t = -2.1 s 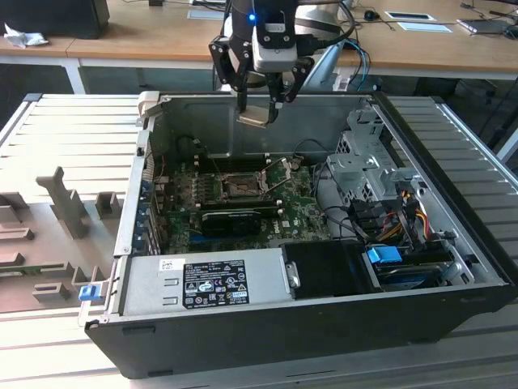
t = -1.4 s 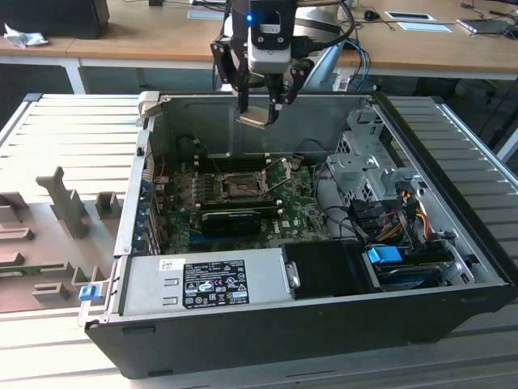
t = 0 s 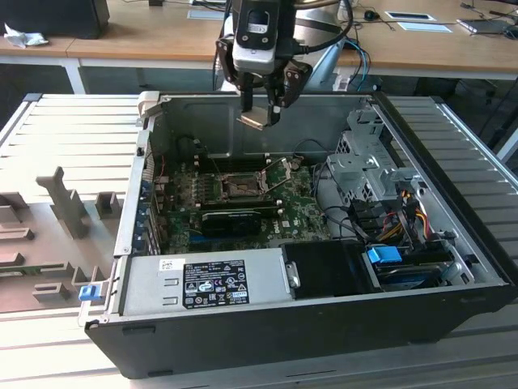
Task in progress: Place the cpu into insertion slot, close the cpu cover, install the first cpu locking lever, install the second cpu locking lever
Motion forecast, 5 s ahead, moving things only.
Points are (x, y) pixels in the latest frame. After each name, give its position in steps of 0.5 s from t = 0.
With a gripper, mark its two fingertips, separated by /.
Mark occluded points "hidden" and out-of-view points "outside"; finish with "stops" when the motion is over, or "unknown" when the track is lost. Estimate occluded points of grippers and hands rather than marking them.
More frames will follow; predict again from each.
gripper: (271, 132)/(248, 120) (271, 133)/(249, 120) (271, 134)/(250, 121) (270, 137)/(251, 123) (270, 137)/(251, 123) (270, 139)/(252, 124) (270, 141)/(254, 125) (269, 142)/(256, 126) (269, 143)/(257, 127) stops

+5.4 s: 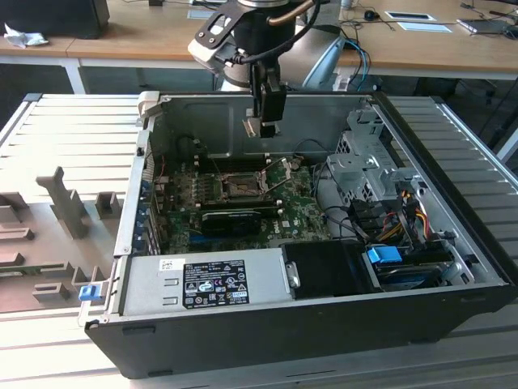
square silver CPU chip: (261, 127) (261, 127) (261, 128) (260, 131) (260, 134) (259, 136) (259, 139) (259, 143) (259, 144) (258, 147) (258, 151)
gripper: (267, 145)/(261, 127) (266, 145)/(262, 127) (265, 146)/(263, 128) (263, 147)/(262, 129) (263, 150)/(261, 132) (262, 155)/(261, 137) (262, 159)/(260, 141) (262, 161)/(260, 143) (262, 162)/(260, 144) (261, 165)/(260, 147) (261, 169)/(260, 151)

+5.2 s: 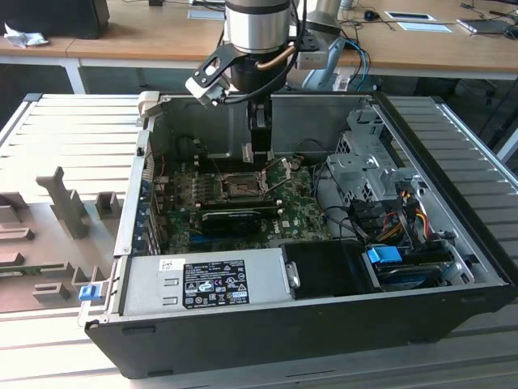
square silver CPU chip: (257, 152) (257, 155) (257, 157) (257, 159) (256, 161) (256, 164) (255, 166) (254, 168) (253, 171) (252, 173) (251, 175)
gripper: (261, 170)/(260, 152) (261, 172)/(259, 154) (260, 175)/(259, 157) (260, 177)/(259, 159) (260, 178)/(259, 161) (260, 181)/(259, 163) (259, 183)/(258, 165) (257, 185)/(256, 167) (256, 186)/(254, 169) (255, 190)/(253, 172) (253, 192)/(252, 175)

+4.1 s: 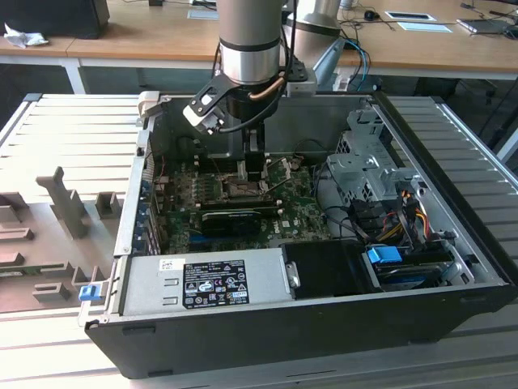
square silver CPU chip: (253, 171) (251, 173) (250, 176) (249, 178) (248, 181) stops
gripper: (255, 187)/(254, 169) (254, 190)/(253, 172) (253, 193)/(251, 175) (252, 194)/(251, 177) (251, 196)/(250, 179) stops

